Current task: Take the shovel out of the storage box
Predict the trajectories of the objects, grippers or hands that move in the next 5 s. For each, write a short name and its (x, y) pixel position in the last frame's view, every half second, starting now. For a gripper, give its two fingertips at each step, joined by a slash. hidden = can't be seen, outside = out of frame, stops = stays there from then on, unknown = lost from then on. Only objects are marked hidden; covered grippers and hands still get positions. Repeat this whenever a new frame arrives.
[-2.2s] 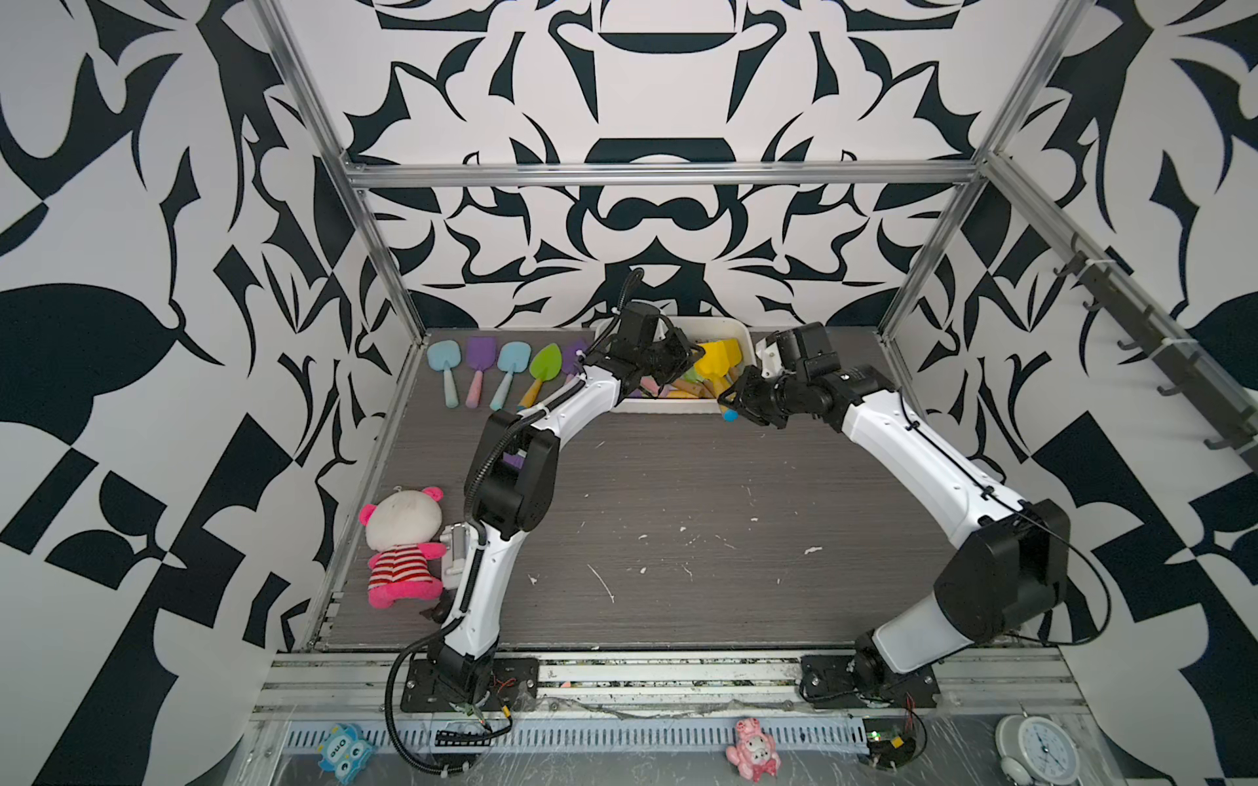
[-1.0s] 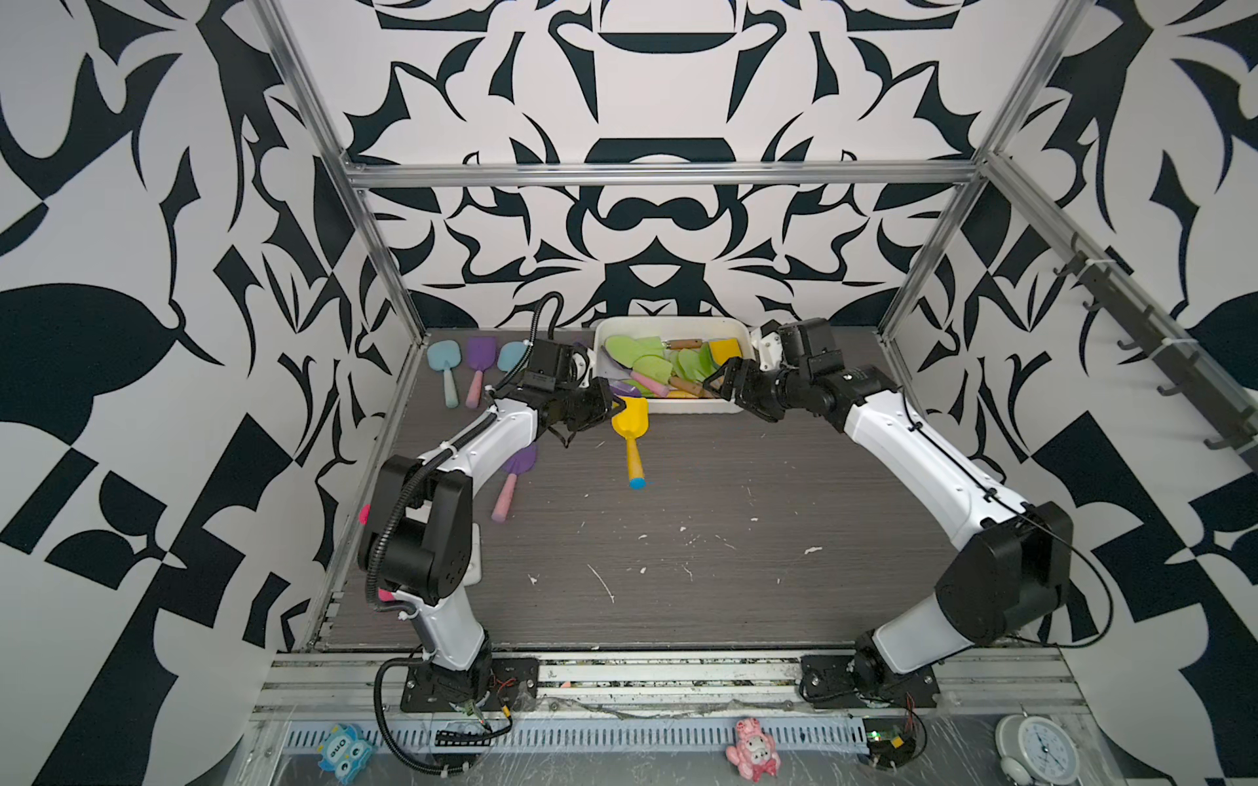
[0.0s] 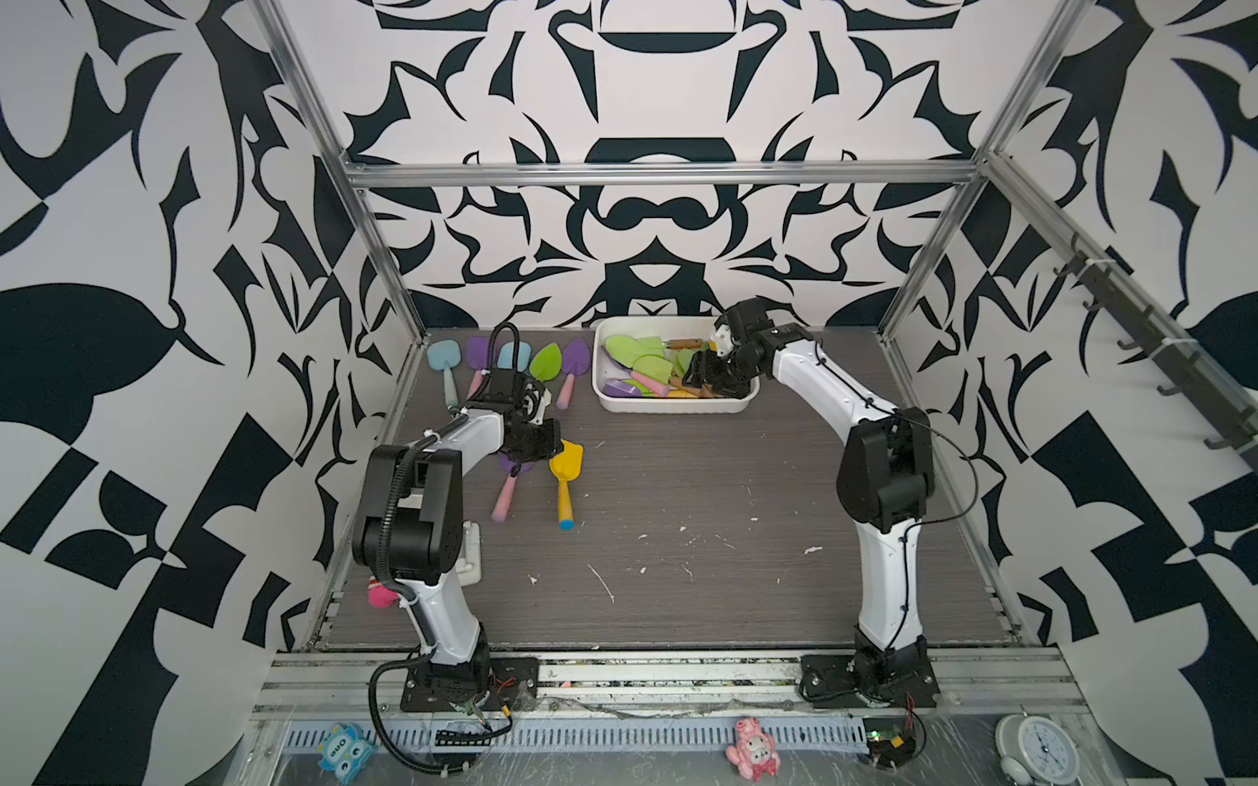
robot's left gripper: (557, 448)/(561, 448) (555, 447)/(559, 446) (550, 446)/(557, 445) (536, 440)/(557, 438) (496, 382)/(536, 375) (481, 354)/(526, 340) (494, 344)/(536, 328) (538, 338)/(576, 324) (579, 333)/(617, 321) stops
robot's right gripper: (684, 382)/(712, 390) (681, 387)/(705, 394) (678, 387)/(697, 394) (678, 388)/(694, 394) (679, 389)/(691, 394) (679, 390)/(690, 394) (669, 388)/(680, 392) (677, 382)/(682, 384) (677, 383)/(698, 389) (692, 381)/(714, 388) (687, 380)/(700, 386)

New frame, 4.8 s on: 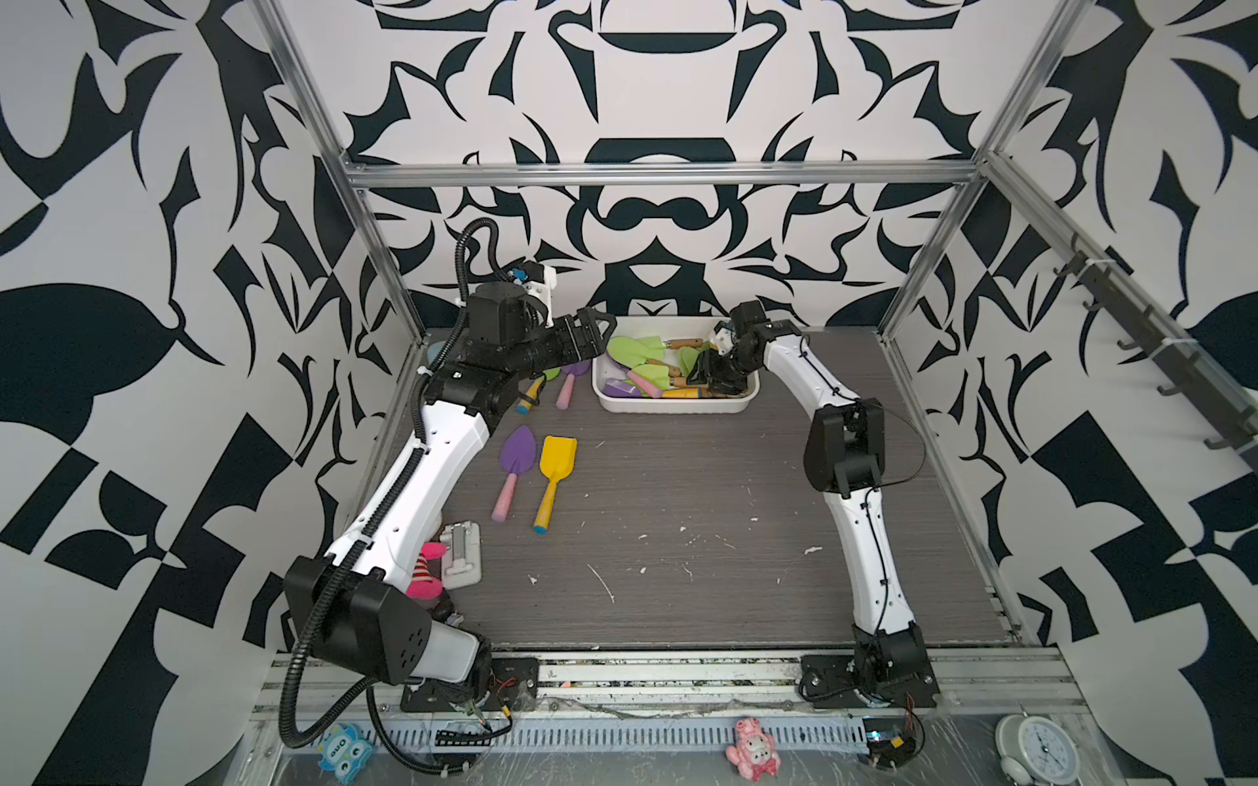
pale green shovel with wooden handle: (662, 375) (651, 375) (644, 373) (638, 370) (637, 368) (653, 357) (677, 338) (702, 320) (695, 318) stops
robot's left gripper: (575, 331)/(614, 321) (576, 333)/(614, 322) (583, 345)/(619, 333) (591, 351)/(627, 340) (595, 354)/(629, 341) (606, 357)/(636, 337) (634, 348)/(661, 323) (653, 352)/(673, 321) (666, 341)/(678, 312) (672, 330)/(680, 309) (677, 319)/(677, 317)
robot's right gripper: (687, 382)/(706, 389) (681, 379)/(693, 384) (671, 376)/(683, 382) (665, 373)/(675, 380) (655, 368)/(661, 372) (678, 363)/(685, 367) (716, 348)/(724, 353) (726, 329)/(731, 337) (726, 325)/(729, 334) (717, 331)/(720, 340) (717, 340)/(719, 349)

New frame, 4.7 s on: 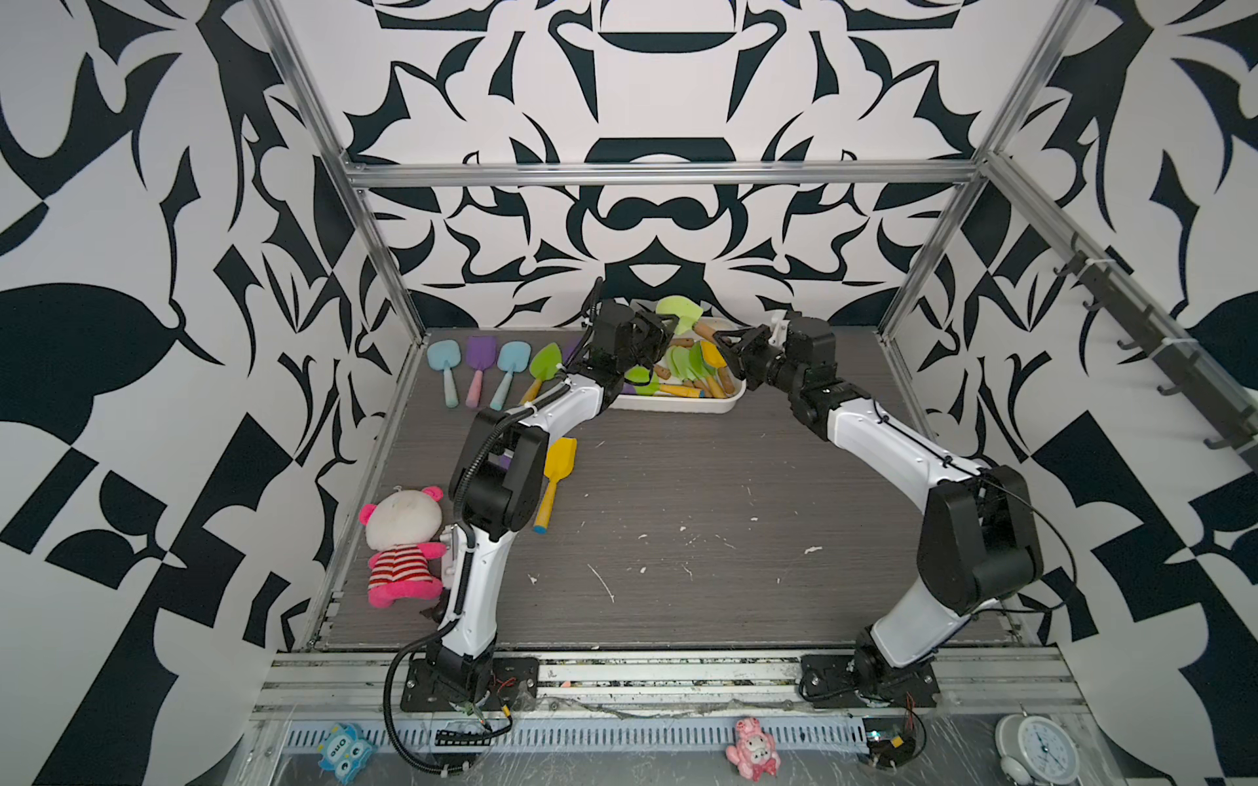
pale green shovel with wooden handle: (688, 318) (690, 322) (676, 337) (656, 377) (635, 434) (614, 467) (603, 476) stops
robot's left gripper: (675, 323)/(678, 316) (676, 320)/(677, 318) (669, 324)/(670, 322) (643, 360)/(644, 359) (627, 435)/(629, 434) (610, 456)/(612, 455) (597, 462)/(599, 461) (582, 467)/(598, 468) (576, 452)/(597, 452) (575, 399)/(602, 395) (589, 365)/(613, 356)
robot's right gripper: (716, 335)/(719, 344) (717, 341)/(719, 350) (713, 340)/(723, 364) (753, 329)/(773, 356) (742, 348)/(766, 371) (710, 360)/(734, 380) (689, 363)/(713, 377) (683, 382)/(707, 392) (682, 389)/(700, 395) stops

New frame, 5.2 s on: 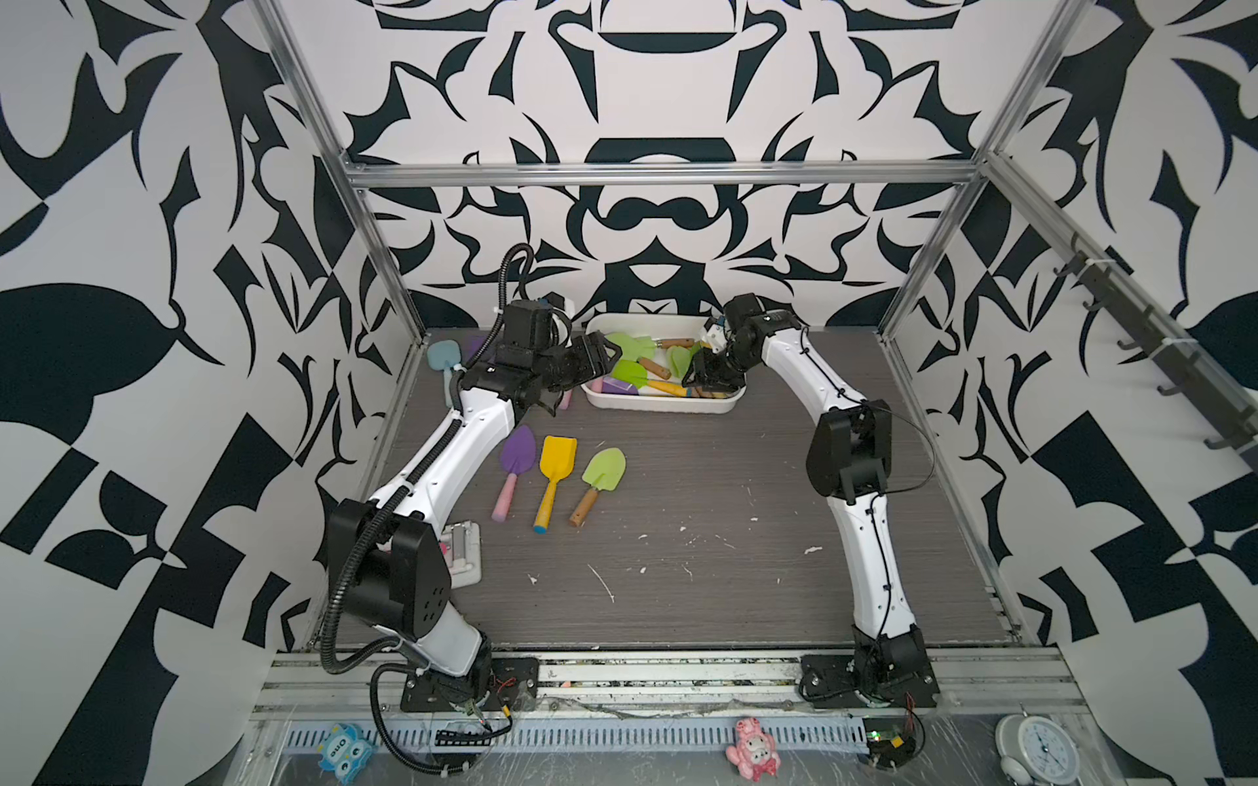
green trowel with yellow handle: (647, 379) (644, 378) (644, 376) (649, 371) (667, 362) (684, 346) (688, 332) (682, 334) (679, 342) (666, 378) (662, 446)
robot's left gripper: (595, 362)/(621, 351) (602, 358)/(632, 342) (610, 385)/(638, 366) (616, 382)/(643, 365) (621, 367)/(646, 345) (637, 356)/(660, 327) (649, 350)/(667, 325) (658, 338)/(664, 330) (660, 330)/(661, 328) (651, 360)/(653, 359) (653, 435)/(655, 435)
robot's right gripper: (682, 385)/(700, 389) (669, 385)/(691, 392) (663, 388)/(677, 394) (665, 383)/(673, 386) (684, 373)/(692, 376) (704, 350)/(712, 355) (701, 352)/(709, 358) (695, 357)/(702, 363) (693, 360)/(700, 367) (704, 346)/(723, 362) (746, 346)/(767, 364)

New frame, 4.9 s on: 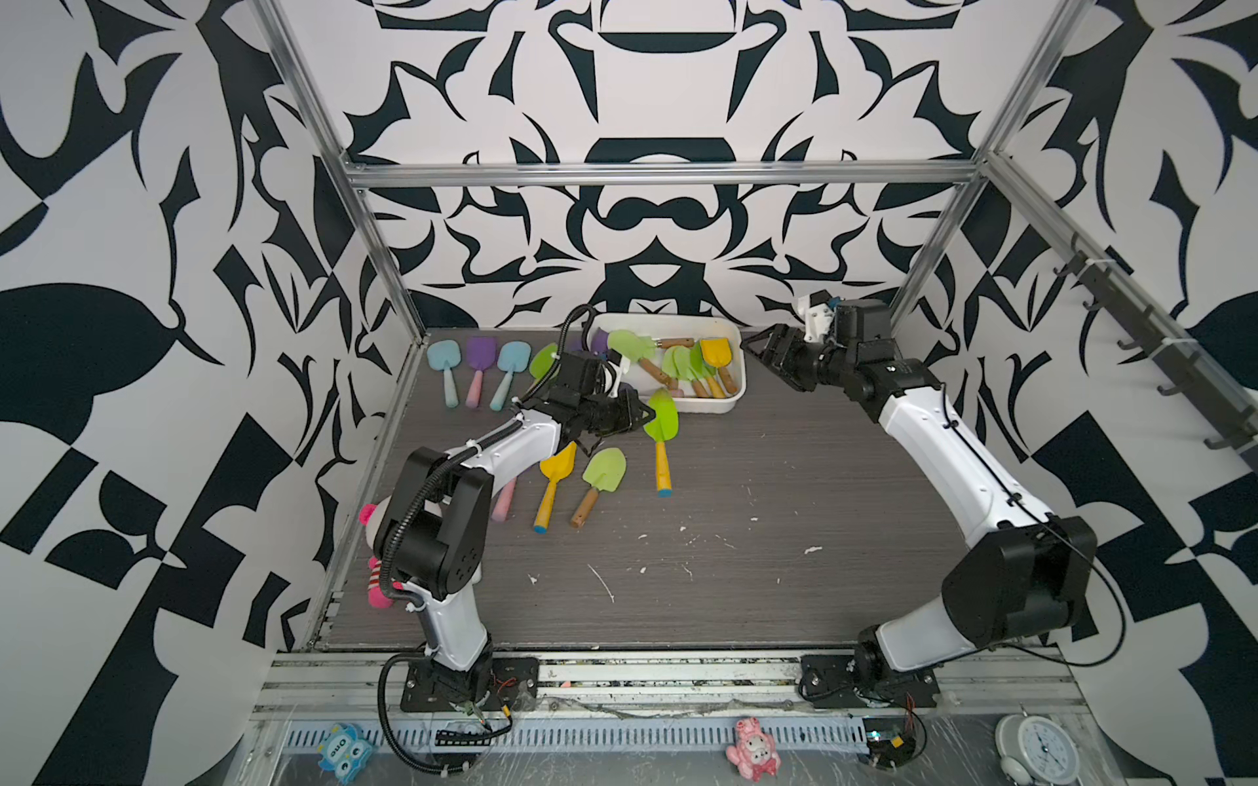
green trowel with yellow handle: (662, 434) (658, 485) (649, 496) (643, 490) (637, 484) stops
robot's left gripper: (653, 415)/(655, 415) (652, 466)/(654, 466) (643, 474)/(645, 474) (632, 461)/(633, 461) (624, 461)/(636, 460) (609, 431)/(632, 428) (592, 369)/(628, 366) (558, 355)/(605, 353) (545, 354)/(594, 353) (536, 346)/(589, 343) (536, 334)/(590, 334)
robot's right gripper: (742, 344)/(763, 362) (744, 349)/(765, 366) (743, 353)/(765, 370) (743, 354)/(764, 371) (741, 355)/(761, 372) (732, 364)/(753, 379) (705, 360)/(727, 365) (709, 382)/(731, 381) (715, 385)/(725, 383) (728, 379)/(737, 378) (730, 395)/(741, 396)

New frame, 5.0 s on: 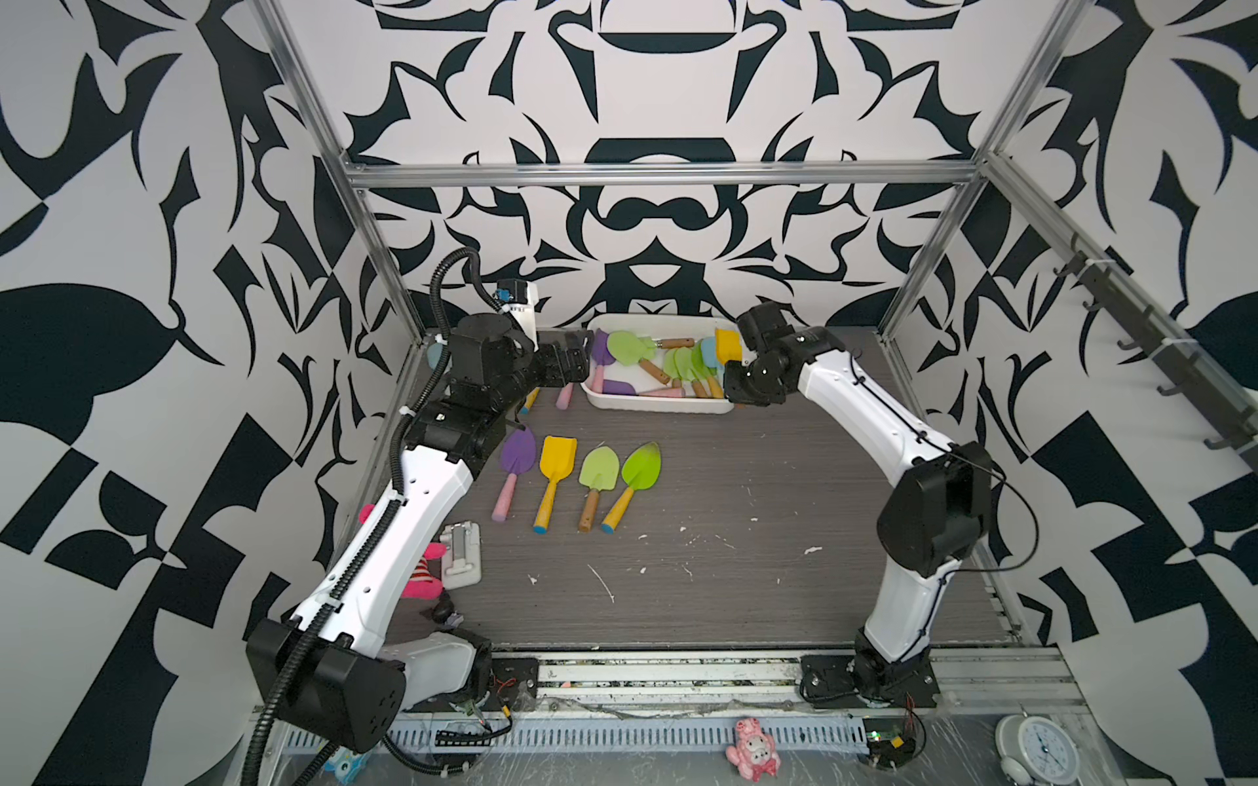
yellow shovel with wooden handle: (731, 358) (714, 432) (698, 456) (685, 472) stops
robot's left gripper: (536, 334)/(590, 334) (543, 351)/(594, 350) (515, 401)/(568, 396) (514, 432)/(567, 427) (515, 435)/(567, 430) (516, 438)/(568, 433) (518, 434)/(571, 430) (526, 421)/(579, 422) (531, 425)/(583, 429) stops
robot's right gripper: (730, 395)/(741, 396) (712, 469)/(722, 472) (694, 492)/(704, 495) (678, 507)/(688, 510) (675, 506)/(685, 508) (668, 506)/(695, 510) (675, 433)/(711, 441) (700, 385)/(731, 391) (696, 376)/(721, 378) (700, 386)/(722, 388) (703, 385)/(716, 387)

